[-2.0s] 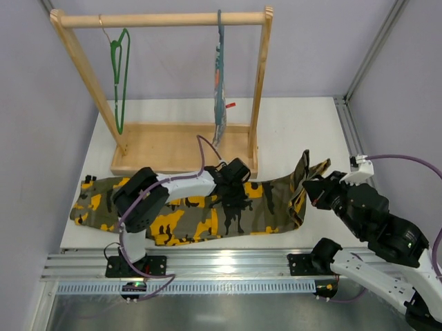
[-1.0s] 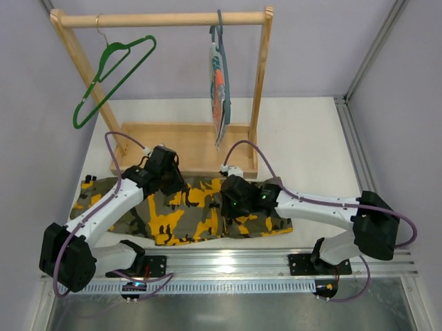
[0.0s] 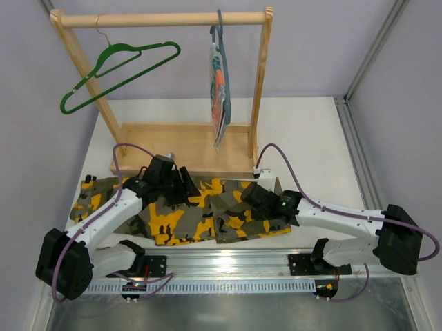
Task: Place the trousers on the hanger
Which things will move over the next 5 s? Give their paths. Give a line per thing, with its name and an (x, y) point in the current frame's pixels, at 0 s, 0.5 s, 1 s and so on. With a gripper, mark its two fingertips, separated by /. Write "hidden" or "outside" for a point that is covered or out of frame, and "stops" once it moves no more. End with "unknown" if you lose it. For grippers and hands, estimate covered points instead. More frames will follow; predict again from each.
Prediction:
robot's left gripper: (188, 200)/(200, 194) (189, 199)/(201, 193) (186, 198)/(200, 192) (194, 210)/(209, 205) (211, 220)/(225, 215) (220, 215)/(221, 215) (216, 216)/(227, 212) (221, 215)/(225, 214) (226, 211)/(226, 211) (205, 203)/(205, 203) (181, 202)/(181, 202)
robot's right gripper: (254, 211)/(255, 211) (256, 210)/(257, 210) (240, 195)/(241, 195) (244, 186)/(250, 185) (265, 178)/(275, 181) (265, 181)/(278, 184) (264, 183)/(278, 186) (264, 187)/(278, 189) (263, 187)/(278, 189) (260, 188)/(277, 191) (256, 193)/(272, 196)

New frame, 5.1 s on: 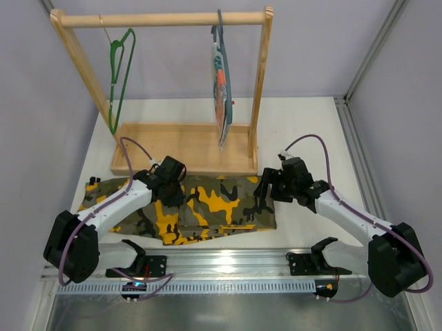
camouflage trousers: (179, 208) (179, 208) (179, 208) (173, 208) (169, 208) (168, 208) (202, 208) (213, 208) (213, 208) (213, 208) (209, 208)
robot's left gripper: (180, 203)/(181, 203) (178, 215)/(189, 210) (185, 208)/(185, 208) (170, 198)/(170, 198) (144, 201)/(144, 201) (143, 204)/(143, 204) (178, 208)/(178, 207) (200, 196)/(200, 196) (172, 194)/(172, 194) (157, 198)/(157, 198) (152, 200)/(152, 200)
robot's right gripper: (255, 193)/(272, 196) (254, 196)/(271, 198) (257, 195)/(274, 198) (258, 193)/(275, 196) (249, 196)/(264, 199) (244, 197)/(248, 198) (276, 193)/(277, 193) (296, 180)/(310, 188) (288, 181)/(304, 188) (280, 192)/(294, 198) (276, 192)/(290, 198)

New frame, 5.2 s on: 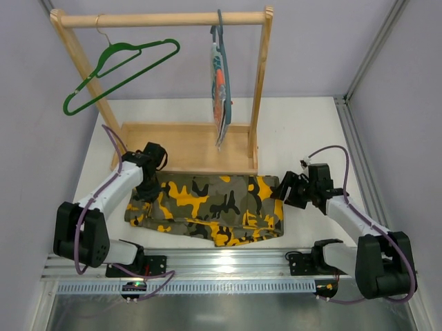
camouflage trousers: (207, 208) (219, 208) (234, 208) (231, 208) (230, 208) (230, 208) (230, 208) (230, 208) (230, 208) (229, 210) (227, 211)
robot's left gripper: (151, 202)/(151, 202) (168, 206)/(168, 206) (181, 192)/(181, 192) (163, 205)/(163, 205) (158, 193)/(169, 188) (166, 205)/(174, 201) (166, 207)/(176, 202) (166, 207)/(176, 201) (164, 207)/(176, 201) (152, 208)/(168, 201) (169, 203)/(182, 195)
robot's right gripper: (272, 196)/(284, 201) (293, 198)/(293, 198) (298, 187)/(312, 196) (293, 186)/(308, 194) (282, 187)/(295, 192) (239, 211)/(246, 206) (229, 225)/(236, 216) (232, 220)/(233, 219) (231, 226)/(231, 226) (230, 231)/(232, 228) (229, 214)/(234, 209)

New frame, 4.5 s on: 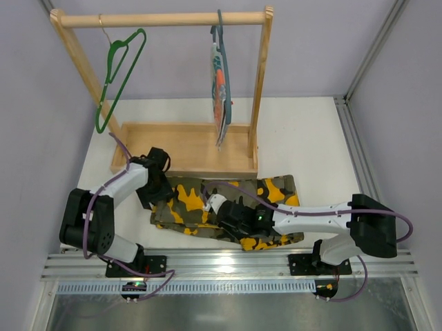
camouflage trousers: (229, 210) (227, 211) (227, 212) (227, 212) (226, 211) (224, 210) (220, 209) (217, 210) stops
robot's left gripper: (152, 208)/(168, 201) (169, 203)/(182, 196) (156, 212)/(172, 202) (167, 183)/(172, 181) (166, 195)/(166, 195) (166, 193)/(166, 193) (159, 195)/(159, 195) (156, 197)/(156, 197) (145, 200)/(147, 197) (159, 193)/(161, 191) (160, 195)/(161, 193)
robot's right gripper: (230, 231)/(232, 228) (229, 214)/(234, 209) (260, 204)/(266, 204) (259, 191)/(265, 190) (268, 201)/(274, 201) (269, 191)/(273, 193) (269, 186)/(272, 189) (274, 192)/(277, 194) (280, 176)/(282, 177) (276, 178)/(277, 178) (277, 181)/(278, 182)

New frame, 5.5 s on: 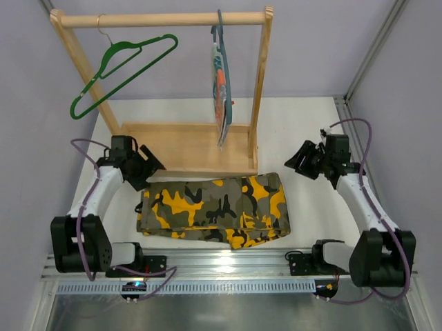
robot's left gripper: (151, 184)/(165, 169) (156, 155)/(172, 144) (143, 100)/(166, 100) (112, 69)/(142, 69) (88, 71)/(113, 69) (109, 82)/(128, 81) (89, 66)/(116, 68) (90, 66)/(113, 67) (92, 69)/(112, 70) (91, 72)/(111, 73) (106, 78)/(120, 79)
robot's right gripper: (285, 164)/(295, 170) (279, 139)/(299, 140) (278, 158)/(297, 157) (278, 163)/(297, 160) (276, 166)/(296, 162) (276, 167)/(295, 164) (275, 168)/(294, 165) (275, 173)/(294, 169) (273, 175)/(292, 170) stops

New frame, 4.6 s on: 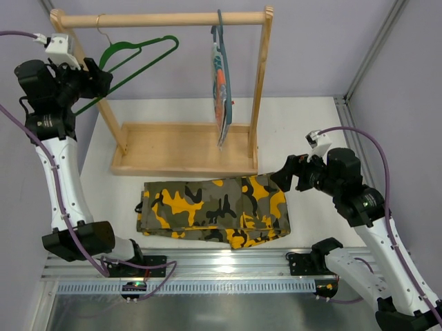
green hanger: (121, 70) (119, 72) (121, 69) (123, 69) (123, 86) (150, 143) (161, 178) (172, 174) (173, 174) (173, 176) (177, 184)
robot's left gripper: (93, 73)/(112, 74) (108, 77)/(120, 78) (119, 73)/(119, 73) (118, 69)/(118, 69) (118, 87)/(118, 87) (156, 149)/(156, 149) (158, 178)/(158, 178) (168, 174)/(168, 174) (170, 173)/(170, 173) (171, 173)/(172, 173) (172, 175)/(180, 174)
robot's right gripper: (272, 176)/(291, 171) (270, 175)/(289, 170) (270, 176)/(289, 170) (270, 176)/(289, 170) (273, 177)/(292, 172) (262, 166)/(279, 165) (182, 173)/(205, 168) (152, 155)/(176, 151) (159, 154)/(175, 152) (160, 157)/(168, 157) (191, 176)/(191, 176)

